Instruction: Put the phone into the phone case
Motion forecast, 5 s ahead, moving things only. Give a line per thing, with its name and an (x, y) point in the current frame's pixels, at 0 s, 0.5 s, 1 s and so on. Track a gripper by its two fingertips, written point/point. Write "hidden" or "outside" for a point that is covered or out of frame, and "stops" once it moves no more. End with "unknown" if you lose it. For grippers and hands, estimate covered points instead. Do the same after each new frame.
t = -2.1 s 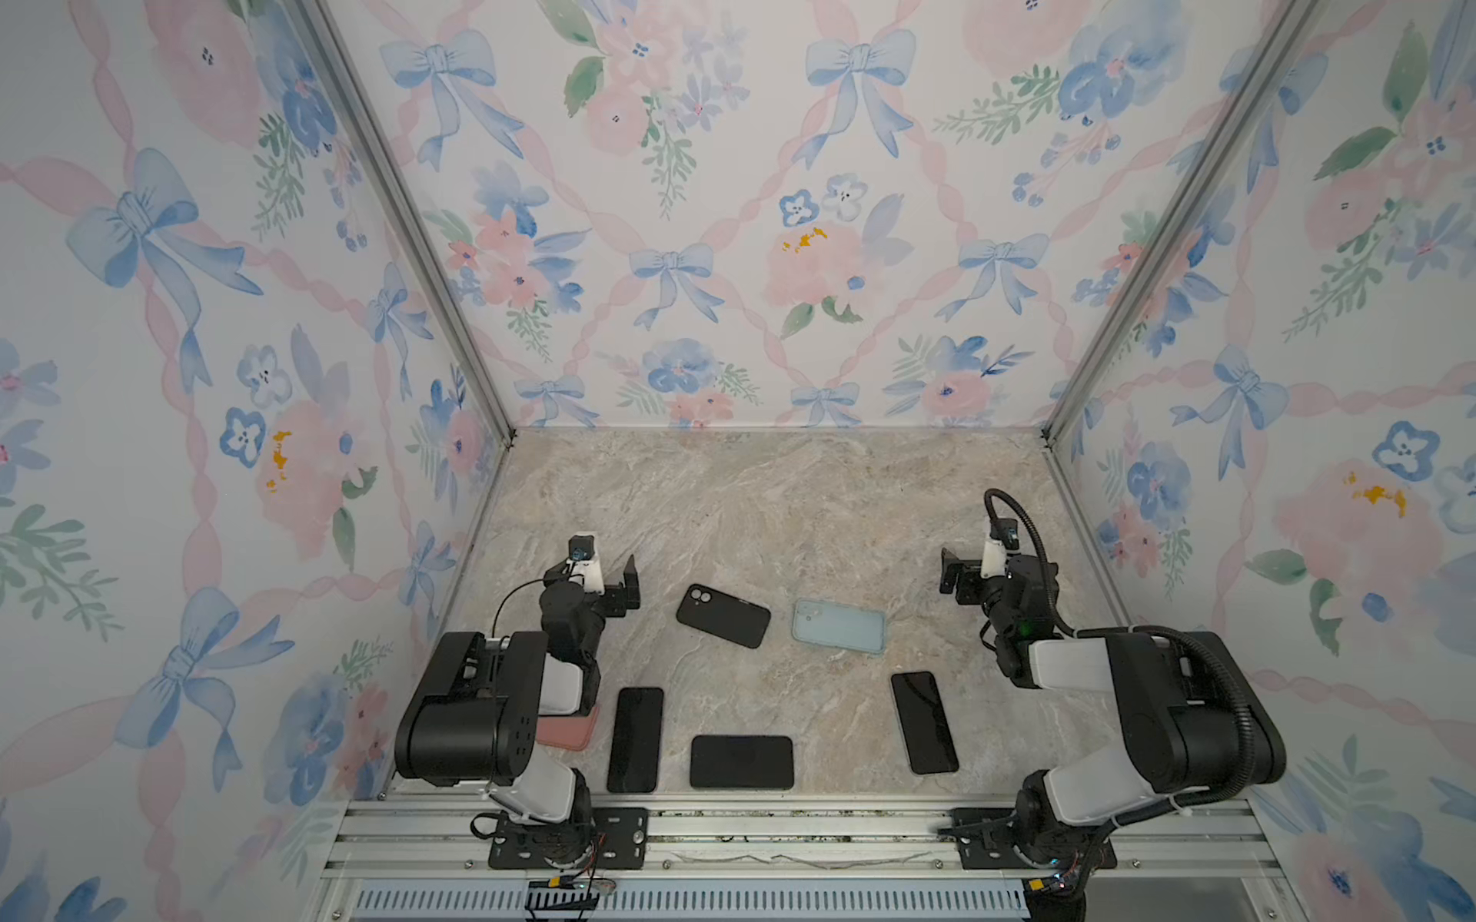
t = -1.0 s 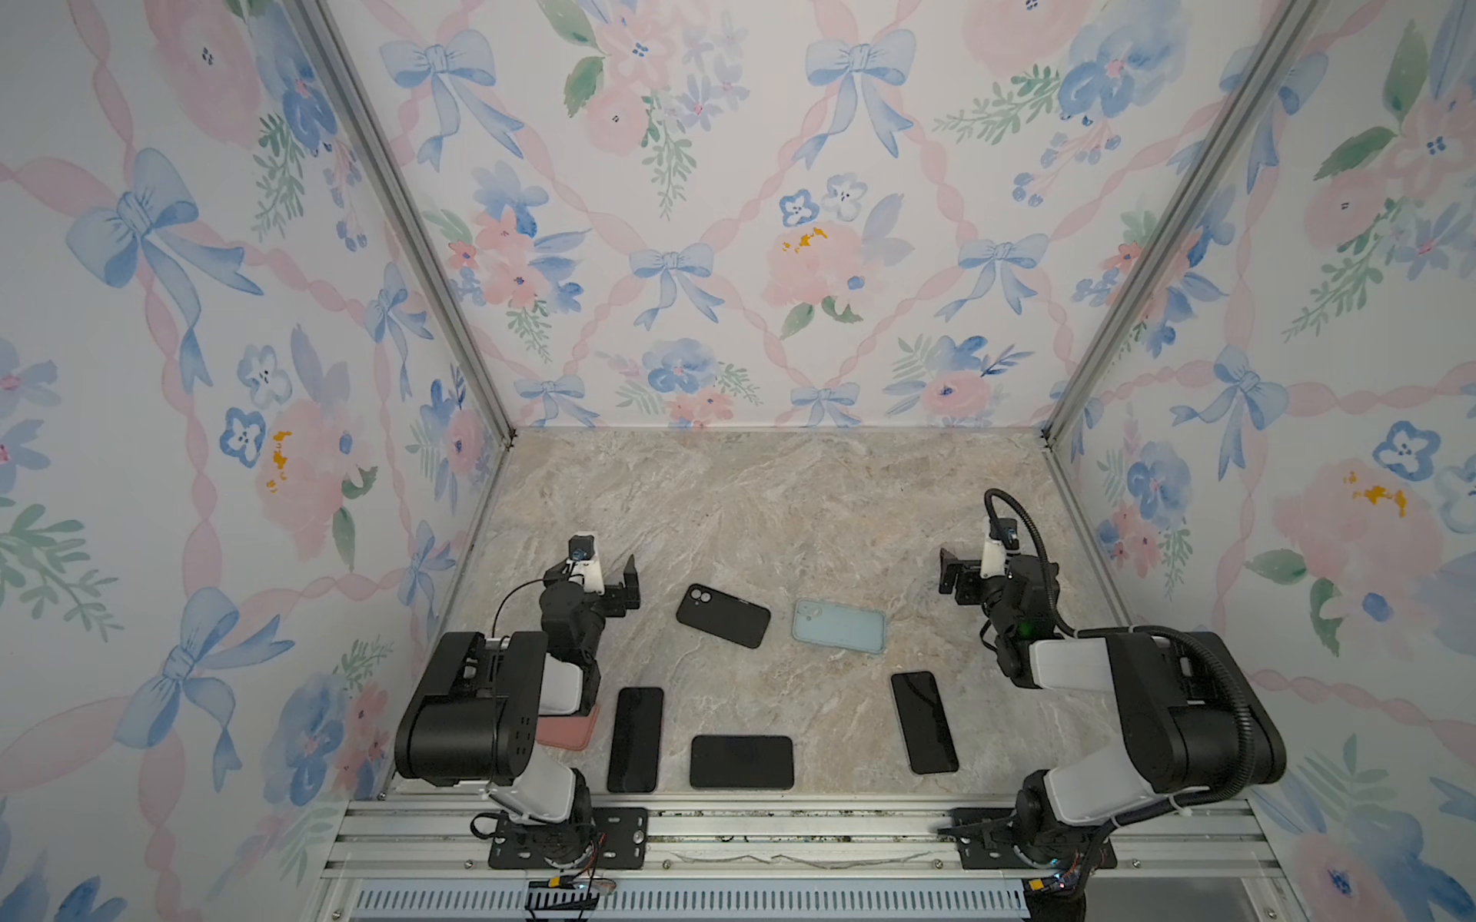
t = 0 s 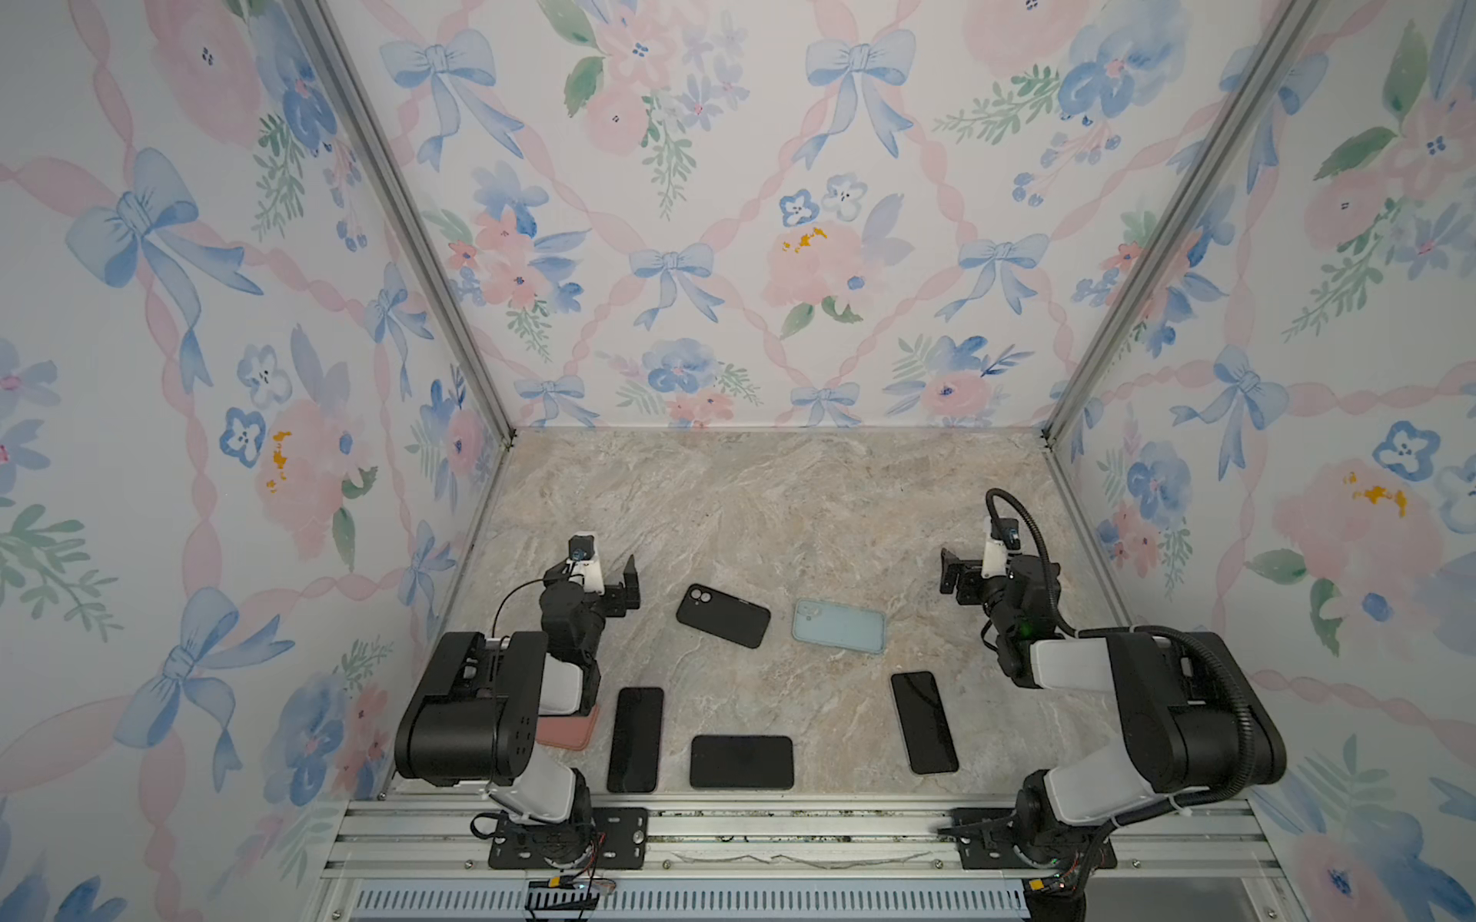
light blue phone case: (839, 625) (839, 625) (839, 625) (839, 625) (839, 625) (839, 625) (836, 622) (837, 611) (855, 586) stops
robot's left gripper: (578, 557)/(633, 559) (579, 557)/(634, 559) (577, 546)/(633, 547) (656, 541)/(711, 540) (707, 587)/(757, 580) (733, 596)/(781, 590) (743, 605)/(787, 598) (750, 603)/(793, 597) (766, 603)/(809, 598) (772, 604)/(815, 600) (789, 622)/(834, 621)
robot's right gripper: (945, 551)/(998, 551) (945, 551)/(998, 551) (947, 542)/(1003, 541) (865, 561)/(919, 544) (841, 611)/(875, 591) (835, 612)/(856, 598) (841, 608)/(849, 602) (848, 599)/(849, 598) (878, 582)/(879, 582) (877, 586)/(884, 586) (886, 627)/(923, 624)

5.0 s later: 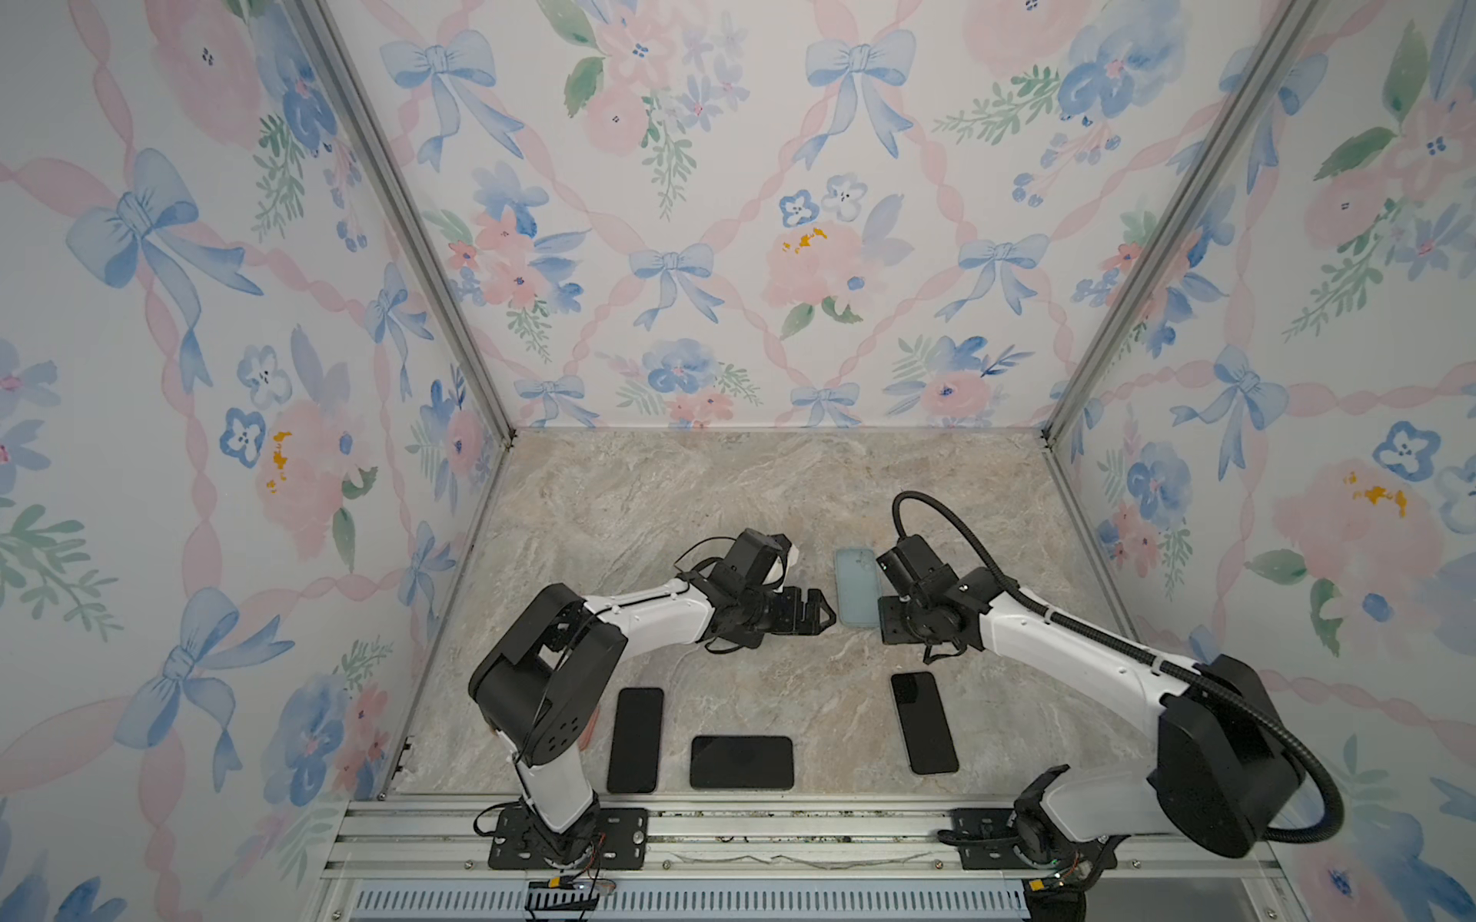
black phone: (925, 721) (925, 721) (925, 721) (918, 721) (910, 721) (899, 721) (876, 701) (874, 689) (866, 682) stops
robot's left gripper: (788, 619)/(833, 618) (796, 639)/(842, 642) (796, 640)/(842, 643) (797, 640)/(843, 644) (800, 644)/(845, 647) (803, 646)/(846, 648) (817, 635)/(850, 633) (823, 646)/(847, 641) (831, 653)/(845, 649) stops
robot's right gripper: (885, 620)/(918, 618) (902, 699)/(952, 700) (894, 719)/(948, 720) (885, 717)/(940, 720) (875, 720)/(929, 722) (872, 722)/(917, 722) (852, 702)/(893, 696) (852, 690)/(891, 685) (842, 683)/(880, 678) stops

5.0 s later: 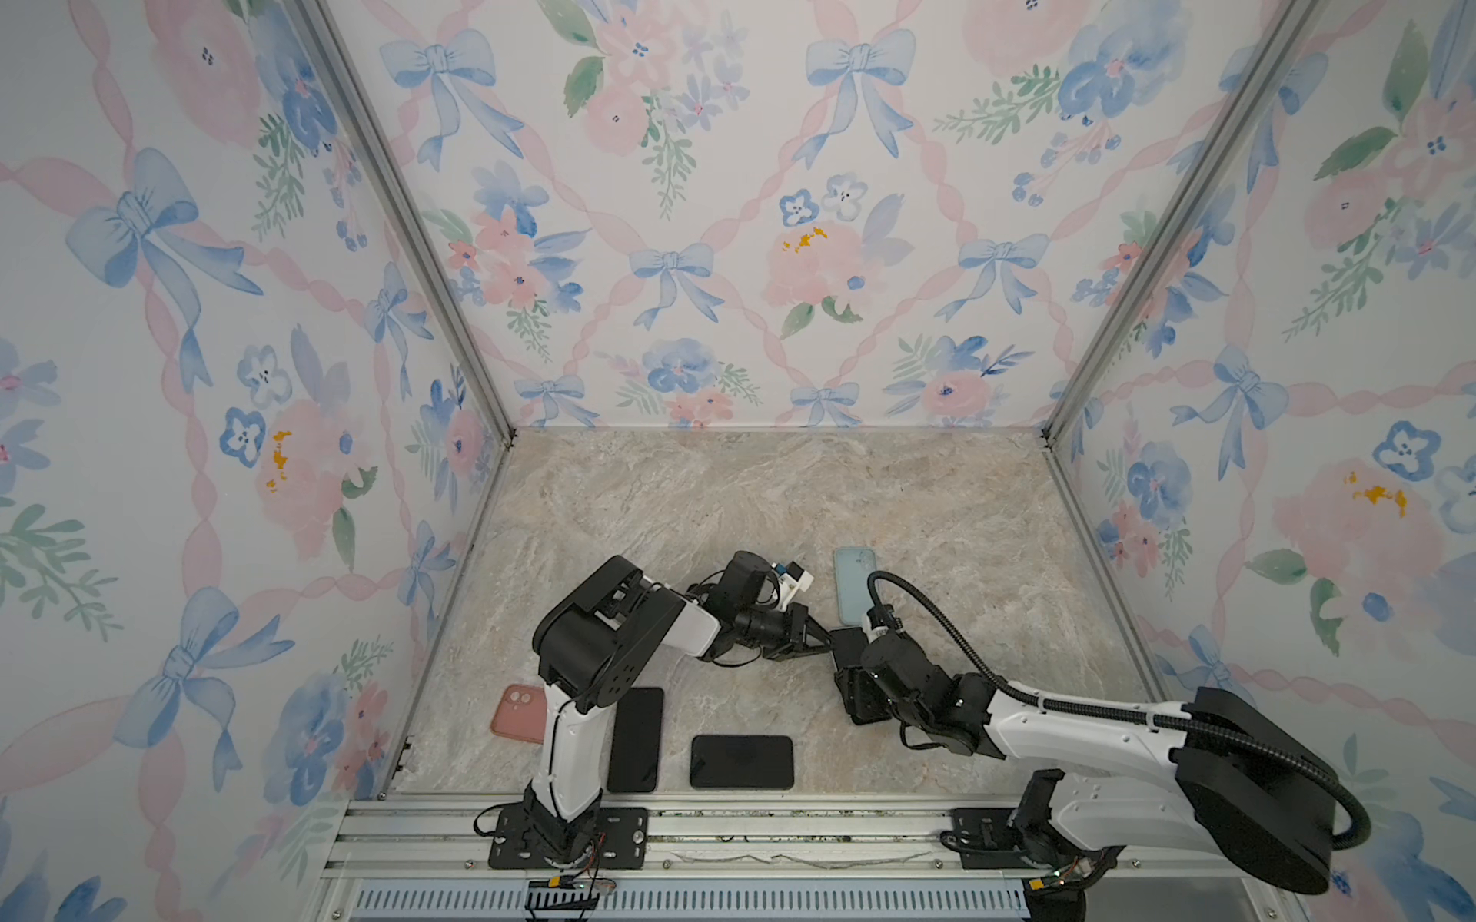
black phone: (860, 675) (860, 668) (865, 621) (870, 574) (872, 569) (872, 565) (874, 569) (899, 585) (916, 606) (927, 599) (928, 601)
robot's left gripper: (834, 649)/(836, 648) (836, 641)/(837, 640) (830, 583)/(830, 582) (834, 560)/(834, 559) (837, 556)/(837, 555) (838, 554)/(838, 553) (836, 563)/(838, 557) (823, 567)/(837, 559) (830, 531)/(855, 534) (849, 529)/(874, 538) (850, 544)/(866, 556)
robot's right gripper: (837, 678)/(875, 672) (847, 655)/(893, 648) (900, 610)/(939, 627) (907, 602)/(920, 630) (900, 579)/(902, 598) (902, 579)/(902, 588) (904, 583)/(904, 585) (925, 594)/(926, 597) (939, 607)/(941, 610) stops

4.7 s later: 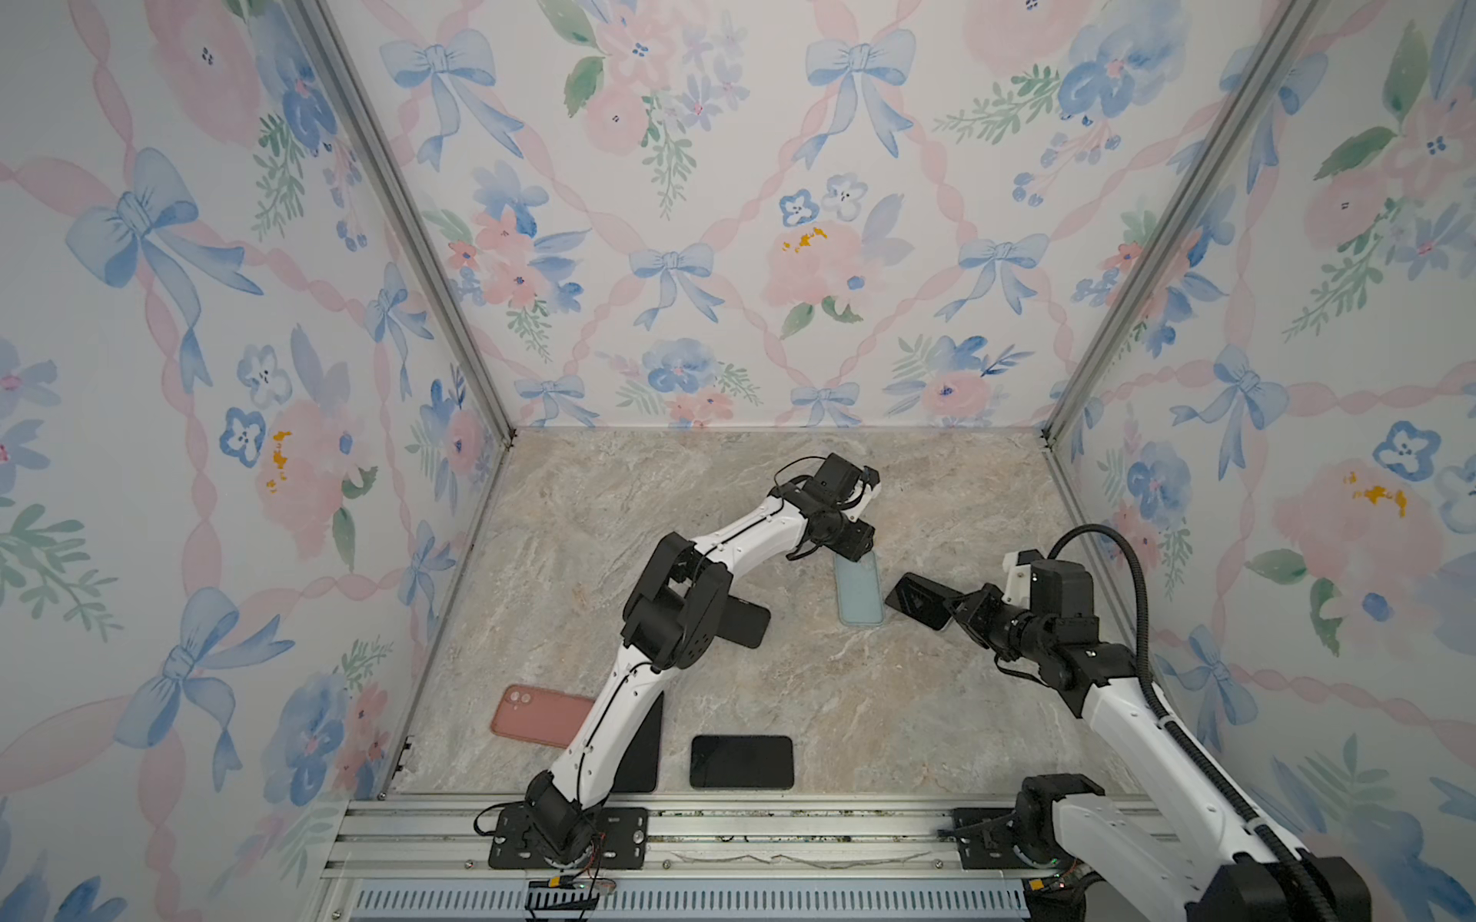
black phone: (927, 599) (929, 602) (929, 609) (922, 609) (906, 604) (895, 602) (884, 601) (875, 598) (867, 596) stops
robot's left gripper: (849, 533)/(871, 545) (850, 545)/(863, 555) (848, 553)/(851, 555) (829, 569)/(830, 569) (822, 584)/(824, 585) (811, 579)/(829, 584) (814, 576)/(840, 578) (815, 583)/(839, 583) stops
robot's right gripper: (948, 601)/(950, 604) (951, 603)/(954, 605) (953, 609)/(956, 611) (948, 608)/(951, 610) (932, 602)/(935, 605) (920, 600)/(922, 602) (908, 600)/(911, 602) (900, 599)/(902, 601) (895, 597)/(898, 600) stops

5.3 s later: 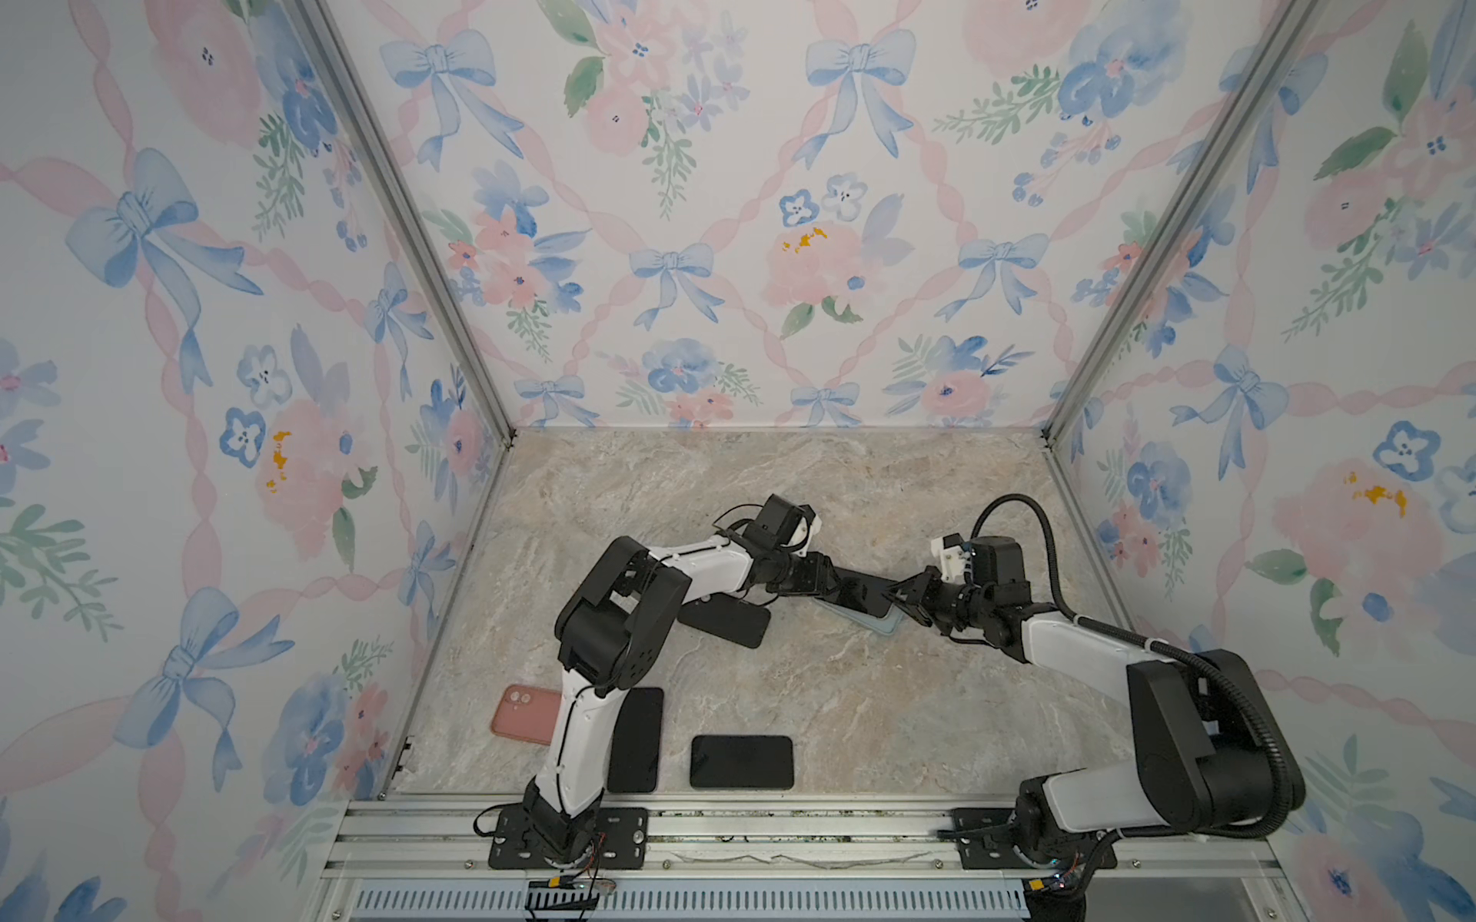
black phone: (856, 590) (854, 597) (857, 611) (861, 618) (869, 626) stops
robot's right gripper: (883, 593)/(885, 596) (881, 599)/(885, 604) (877, 626)/(889, 635) (886, 631)/(904, 643) (890, 637)/(909, 648) (889, 637)/(909, 648) (890, 639)/(912, 650) stops

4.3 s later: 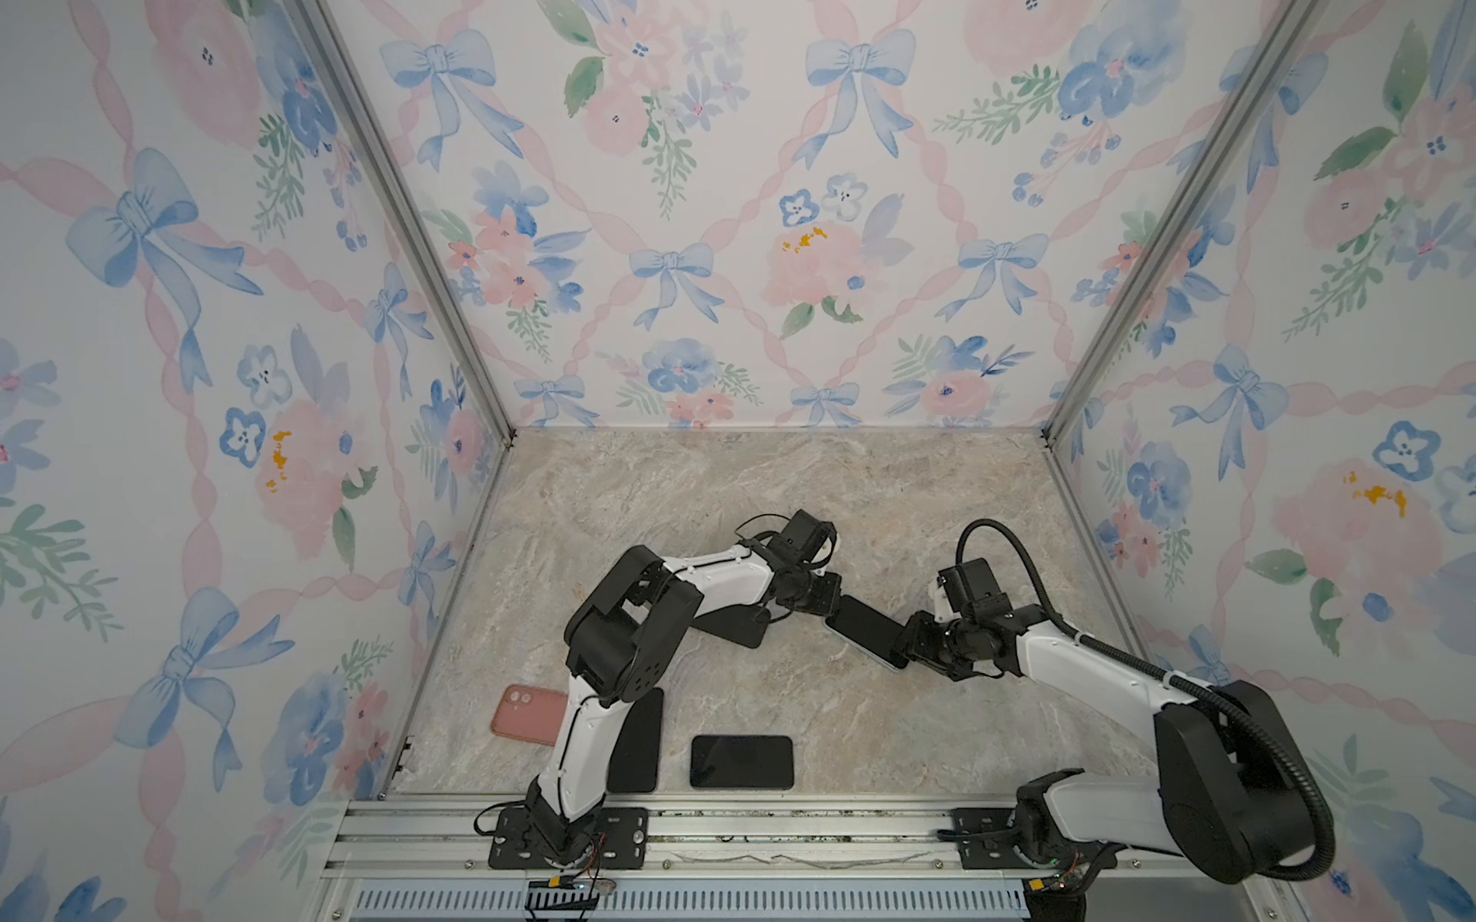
robot's left gripper: (832, 604)/(841, 605) (834, 605)/(845, 607) (835, 605)/(842, 607) (834, 606)/(846, 609) (834, 607)/(848, 610) (832, 606)/(849, 610) (831, 606)/(851, 610) (828, 617)/(851, 621) (827, 619)/(850, 623) (812, 626)/(840, 629) (817, 636)/(841, 638)

